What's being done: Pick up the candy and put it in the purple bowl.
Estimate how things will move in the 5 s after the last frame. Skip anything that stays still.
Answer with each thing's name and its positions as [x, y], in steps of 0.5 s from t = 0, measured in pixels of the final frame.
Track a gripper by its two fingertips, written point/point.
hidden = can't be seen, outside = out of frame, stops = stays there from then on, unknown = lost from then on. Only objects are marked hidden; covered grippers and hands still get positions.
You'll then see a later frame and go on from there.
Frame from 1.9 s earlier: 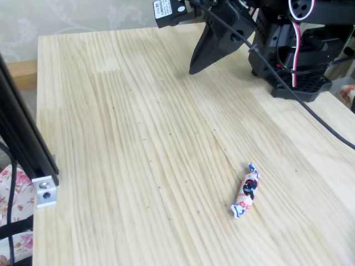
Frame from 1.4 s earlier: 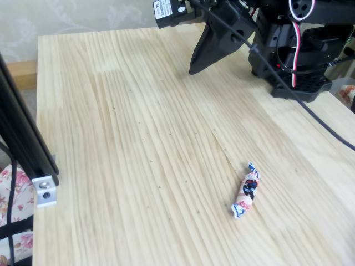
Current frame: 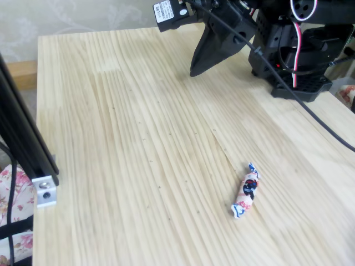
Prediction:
wrapped candy: [246, 191] [246, 191] [246, 191] [246, 191] [246, 191] [246, 191] [246, 191] [246, 191] [242, 197] [231, 215] [220, 232]
black robot gripper: [190, 73]/[192, 76] [191, 75]/[193, 79] [191, 78]/[194, 82] [203, 91]/[208, 97] [232, 119]/[240, 128] [262, 148]/[273, 158] [258, 162]/[275, 175] [247, 172]/[269, 189] [239, 182]/[264, 201] [237, 191]/[261, 210] [236, 200]/[257, 220]

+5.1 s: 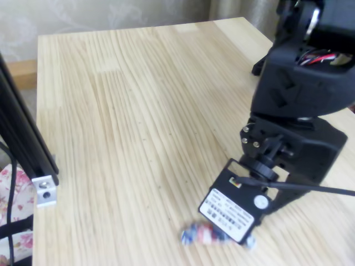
wrapped candy: [218, 235] [218, 233] [218, 232] [218, 231] [218, 232] [217, 232] [217, 231] [217, 224] [216, 217] [280, 183] hidden
black robot gripper: [235, 202]/[256, 222] [229, 207]/[247, 227] [222, 212]/[237, 233] [219, 212]/[232, 238] [221, 204]/[235, 243] [219, 207]/[231, 251] [213, 216]/[224, 257] [210, 212]/[218, 241] [206, 209]/[211, 225] [278, 178]/[290, 195] outside

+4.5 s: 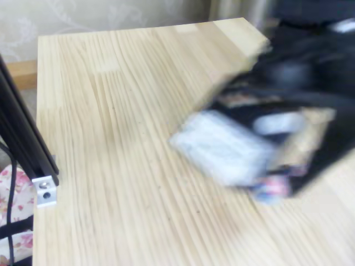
black robot gripper: [278, 178]/[290, 195] outside outside outside outside outside outside [179, 50]/[181, 53] [182, 57]/[184, 60] [185, 64]/[187, 67] [187, 69]/[189, 73]

